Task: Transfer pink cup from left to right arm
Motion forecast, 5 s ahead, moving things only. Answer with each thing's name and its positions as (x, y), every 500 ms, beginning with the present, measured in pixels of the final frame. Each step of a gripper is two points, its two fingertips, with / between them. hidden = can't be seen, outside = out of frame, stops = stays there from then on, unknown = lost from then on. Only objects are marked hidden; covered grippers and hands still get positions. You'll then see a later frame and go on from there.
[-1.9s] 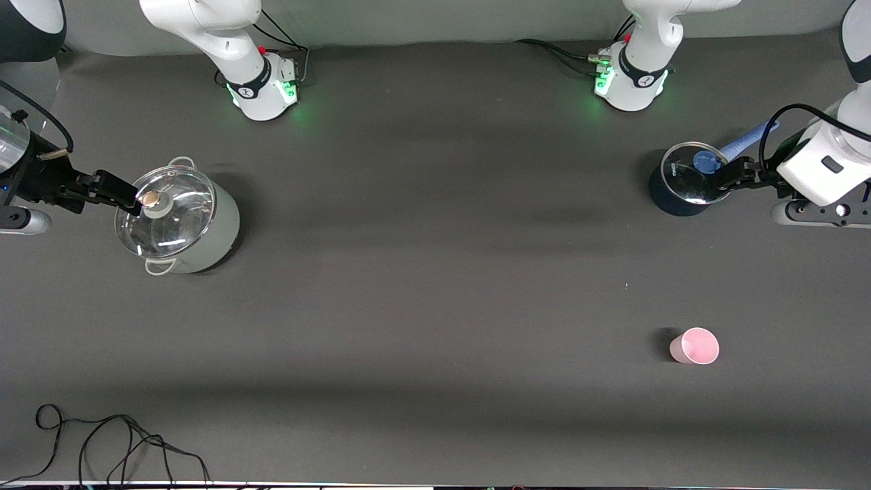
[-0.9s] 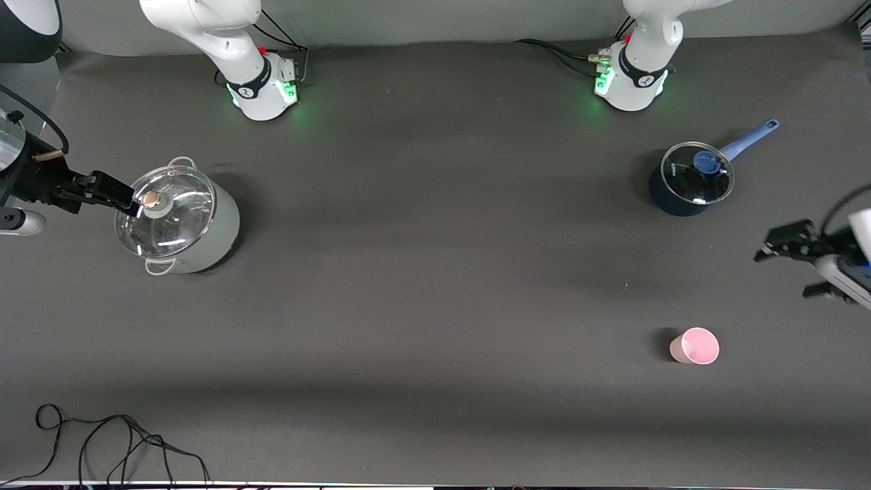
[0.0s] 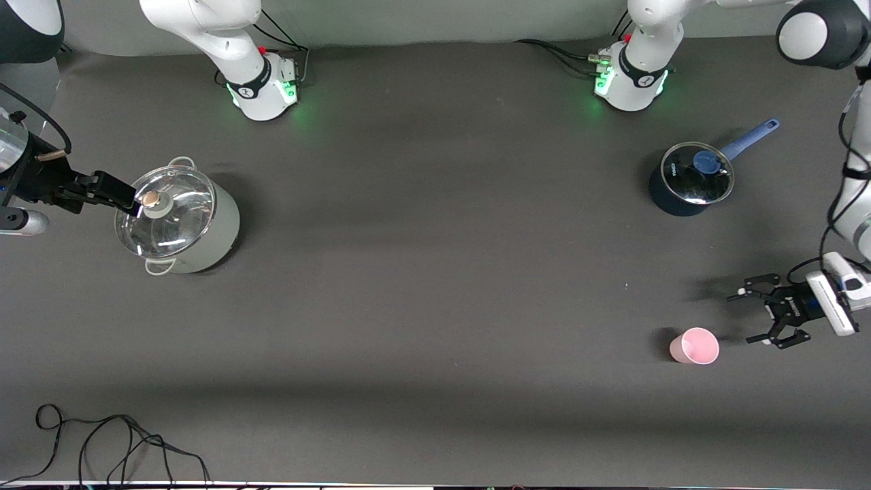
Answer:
pink cup: (694, 346) (694, 346) (694, 346) (692, 345) (677, 343) (612, 318) (496, 234) (424, 167) (411, 153) stops
robot's left gripper: (729, 302)/(747, 340) (703, 311)/(725, 345) (688, 321)/(712, 354) (675, 332)/(698, 362) (668, 336)/(685, 359) (601, 321)/(621, 346) (476, 228)/(496, 255) (406, 153)/(425, 181) stops
robot's right gripper: (83, 208)/(136, 211) (83, 208)/(136, 211) (83, 208)/(136, 211) (83, 208)/(136, 211) (83, 208)/(136, 211) (83, 208)/(136, 211) (83, 208)/(136, 211) (84, 208)/(136, 211) (116, 186)/(157, 204) (205, 146)/(234, 180) (298, 116)/(323, 158)

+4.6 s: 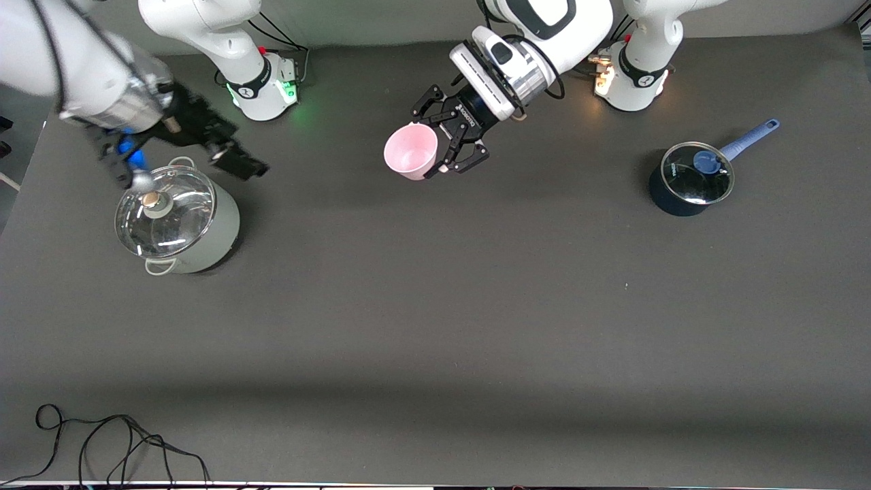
pink cup: (411, 151) (413, 152) (415, 152) (416, 152) (418, 156) (412, 162) (368, 184) (253, 216) (173, 235) (202, 265) (220, 281)
robot's left gripper: (401, 146)/(423, 176) (402, 147)/(425, 177) (403, 148)/(425, 177) (403, 149)/(426, 178) (407, 153)/(430, 182) (407, 151)/(432, 183) (416, 156)/(451, 196) (524, 268)/(565, 292) (585, 307)/(627, 324) (636, 324)/(681, 336) (653, 330)/(699, 340)
robot's right gripper: (236, 133)/(264, 170) (321, 117)/(345, 159) (378, 126)/(404, 166) (393, 133)/(418, 167) (406, 148)/(409, 153) (405, 148)/(407, 152) (358, 174)/(359, 175) (236, 210)/(238, 211) (154, 235)/(157, 235) (184, 269)/(186, 269) (214, 285)/(216, 286)

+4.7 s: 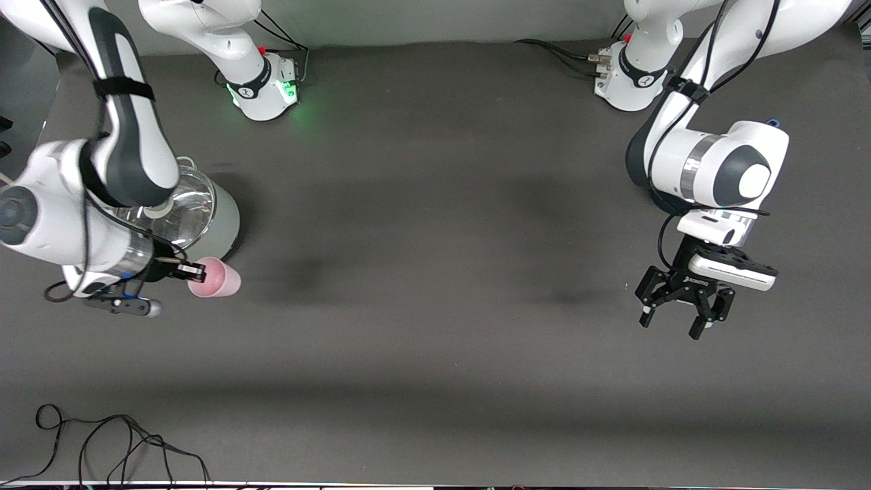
pink cup: (214, 278) (225, 283) (236, 289) (245, 293) stops
robot's left gripper: (646, 327)/(692, 339) (663, 336)/(707, 343) (688, 361)/(718, 361) (674, 366)/(690, 364) (668, 321)/(695, 327) (682, 269)/(719, 282) (708, 244)/(756, 257) (722, 219)/(774, 221) (710, 213)/(762, 213) (716, 220)/(770, 222) (735, 207)/(793, 214)
robot's right gripper: (200, 277)/(202, 278) (223, 289)/(225, 290) (233, 293)/(235, 293) (213, 283)/(236, 288) (159, 227)/(199, 231) (116, 185)/(159, 188) (110, 189)/(154, 193) (110, 189)/(153, 193) (92, 195)/(138, 197) (87, 202)/(133, 205) (91, 206)/(139, 207)

